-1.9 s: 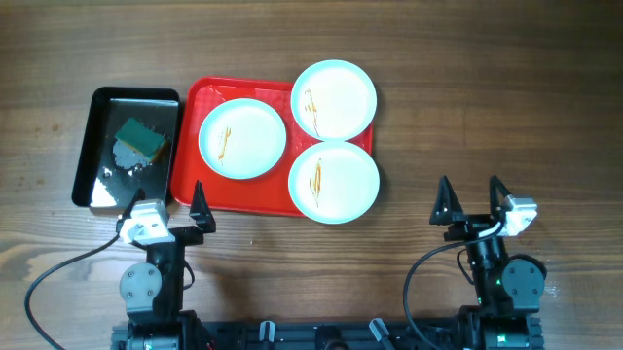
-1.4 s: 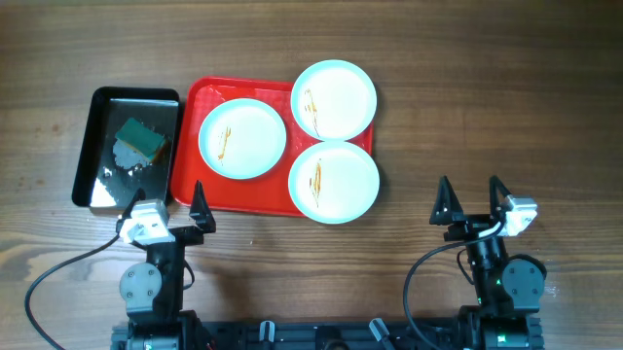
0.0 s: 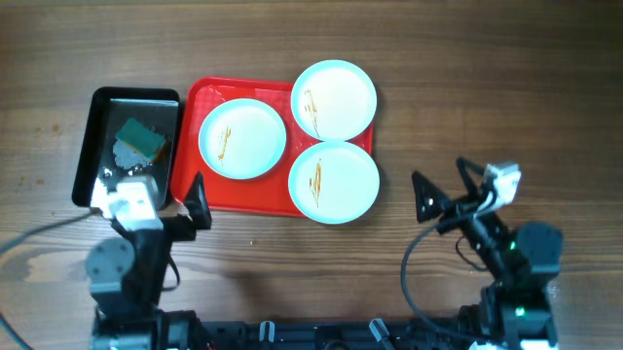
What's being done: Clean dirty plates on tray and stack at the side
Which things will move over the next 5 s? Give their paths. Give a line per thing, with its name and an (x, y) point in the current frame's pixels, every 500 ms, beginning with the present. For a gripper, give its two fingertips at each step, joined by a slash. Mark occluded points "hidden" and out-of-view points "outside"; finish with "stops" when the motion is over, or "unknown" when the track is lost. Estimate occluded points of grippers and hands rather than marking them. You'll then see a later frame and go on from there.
green and yellow sponge: (141, 139) hidden hidden (141, 139) (141, 139) (145, 144) (167, 140) (202, 139) (229, 156) (240, 169) (221, 158)
light blue plate: (242, 138) (242, 138) (242, 138) (242, 138) (240, 139) (239, 139) (240, 143) (241, 146) (242, 148) (242, 154) (235, 146)
robot's left gripper: (141, 176)/(197, 173) (156, 135)/(207, 123) (146, 116)/(190, 93) (111, 120)/(157, 95) (117, 136)/(141, 111) (142, 144)/(150, 136) (161, 126)/(161, 126) (211, 142)/(212, 142) (227, 120)/(228, 120) (244, 167)/(244, 167) (201, 152)/(201, 151)
robot's right gripper: (416, 169)/(458, 156) (411, 99)/(454, 95) (288, 110)/(319, 110) (273, 130)/(289, 132) (279, 139)/(281, 139) (279, 140)/(281, 140) (277, 144)/(277, 144) (281, 143)/(281, 143) (281, 143)/(282, 143) (280, 146)/(281, 146) (273, 145)/(274, 145)

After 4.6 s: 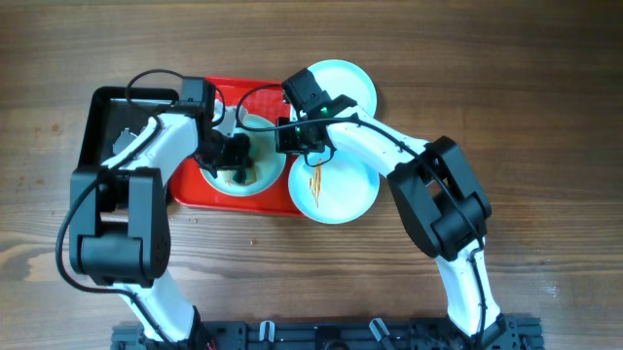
green and yellow sponge: (242, 172) (216, 155) (253, 124) (246, 163) (221, 149) (185, 122) stops
light blue plate: (242, 155) (233, 144) (238, 142) (235, 152) (235, 152) (236, 151) (253, 109) (270, 67) (331, 67) (422, 93) (436, 135)
robot's left gripper: (248, 165)/(249, 165) (208, 147)/(208, 147) (245, 121)/(245, 121) (244, 172)/(244, 172) (206, 141)/(207, 141) (179, 111)/(179, 111) stops
robot's right gripper: (281, 145)/(281, 145) (275, 145)/(275, 145) (279, 142)/(279, 142) (275, 148)/(275, 148) (276, 147)/(277, 147) (277, 148)/(277, 148) (301, 92)/(301, 92) (304, 55)/(304, 55) (286, 98)/(287, 97) (463, 101)/(463, 101) (456, 140)/(469, 147)

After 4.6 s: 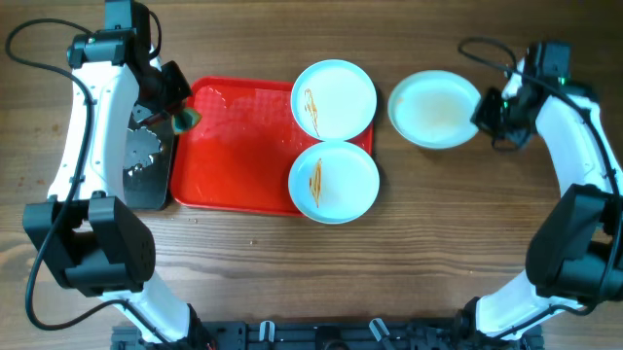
green and yellow sponge: (185, 120) (187, 119) (197, 118) (199, 117) (204, 122) (228, 162) (239, 182) (245, 157) (249, 140) (243, 153) (248, 167)
light blue plate: (435, 109) (436, 135) stops
light blue plate: (334, 182) (333, 182) (331, 183) (289, 171) (258, 161) (254, 165) (253, 160) (251, 160) stops
robot's left gripper: (179, 108)/(180, 108) (180, 106)/(180, 106) (196, 104)/(196, 104) (196, 103)/(196, 103) (201, 108)/(202, 108) (245, 151)/(245, 151) (239, 180)/(239, 179) (260, 151)/(260, 151) (248, 139)/(248, 139) (261, 166)/(261, 166) (229, 167)/(229, 167)
robot's right gripper: (477, 123)/(477, 123) (432, 136)/(446, 142) (368, 185)/(380, 186) (306, 160)/(306, 160) (292, 158)/(305, 161) (293, 164)/(294, 164) (293, 165)/(293, 166) (296, 162)/(296, 162) (291, 165)/(291, 165) (291, 164)/(292, 164) (286, 166)/(287, 166)

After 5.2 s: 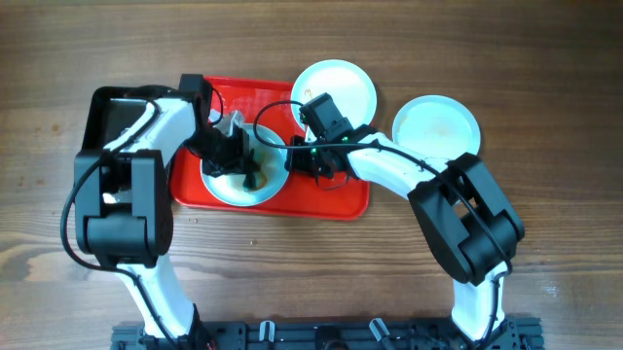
green and yellow sponge: (253, 174) (205, 116) (198, 122) (190, 129) stops
light blue plate: (245, 164) (232, 165) (261, 129) (290, 92) (295, 144) (411, 119) (439, 119) (437, 132) stops
light blue plate: (334, 100) (334, 100) (334, 100) (334, 100) (334, 100) (334, 100) (334, 100) (334, 100) (301, 128) (292, 134) (292, 134)
robot's left gripper: (256, 170)/(257, 170) (204, 112)/(204, 112) (189, 119)/(189, 119) stops
robot's right gripper: (287, 165)/(288, 165) (274, 171)/(274, 171) (346, 124)/(347, 124) (325, 93)/(326, 93) (323, 131)/(323, 131) (457, 117)/(457, 117) (458, 122)/(476, 133) (353, 130)/(361, 134) (316, 161)/(327, 165) (315, 99)/(336, 97) (319, 113)/(328, 111)

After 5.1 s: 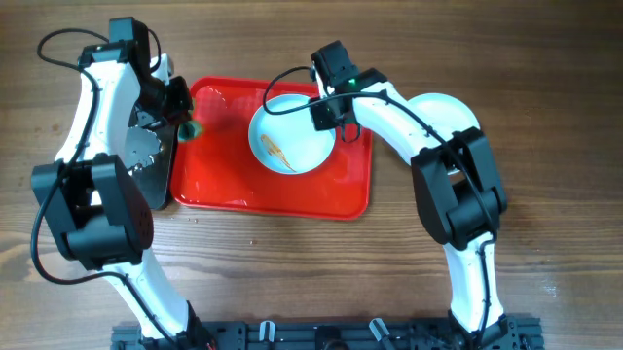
green and yellow sponge: (189, 128) (206, 131) (245, 142) (245, 139) (248, 144) (253, 162) (230, 141) (207, 120) (200, 119) stops
light blue plate: (292, 134) (281, 139) (268, 140) (266, 139) (265, 141) (264, 149) (264, 147) (265, 144) (267, 143) (267, 143) (255, 146)
red tray: (274, 148) (274, 148) (274, 148) (274, 148) (274, 151) (275, 159) (275, 159) (275, 159) (275, 159) (275, 159) (267, 161)
robot's left gripper: (188, 118)/(188, 118) (206, 116)/(206, 116) (244, 130)/(244, 130) (274, 157)/(275, 156) (234, 139)/(235, 139) (273, 156)/(274, 156) (234, 136)/(235, 136) (206, 110)/(206, 110) (196, 109)/(196, 109) stops
robot's right gripper: (321, 118)/(330, 116) (309, 153)/(319, 154) (307, 144)/(307, 144) (306, 144)/(307, 144) (305, 144)/(305, 144) (304, 149)/(304, 149) (305, 148)/(305, 148) (293, 135)/(304, 136) (321, 117)/(322, 117) (305, 138)/(322, 136) (294, 145)/(294, 145)

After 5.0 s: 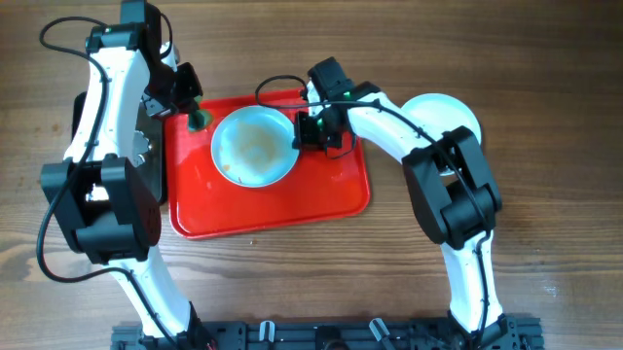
light blue plate: (255, 146) (277, 123) (320, 101) (311, 87) (302, 95) (390, 106) (430, 127) (437, 133) stops
red tray: (267, 161) (267, 161) (267, 161) (267, 161) (267, 161) (267, 161) (267, 161) (267, 161) (266, 159) (266, 153) (265, 147)
robot's right gripper: (294, 145)/(294, 145) (306, 128)/(306, 128) (360, 93)/(360, 92) (343, 90)/(343, 90) (332, 96)/(333, 96) (435, 97)/(436, 97) (458, 133)/(472, 139) (365, 119)/(381, 120) (344, 115)/(357, 115) (351, 123)/(356, 124) (351, 126)/(352, 126)

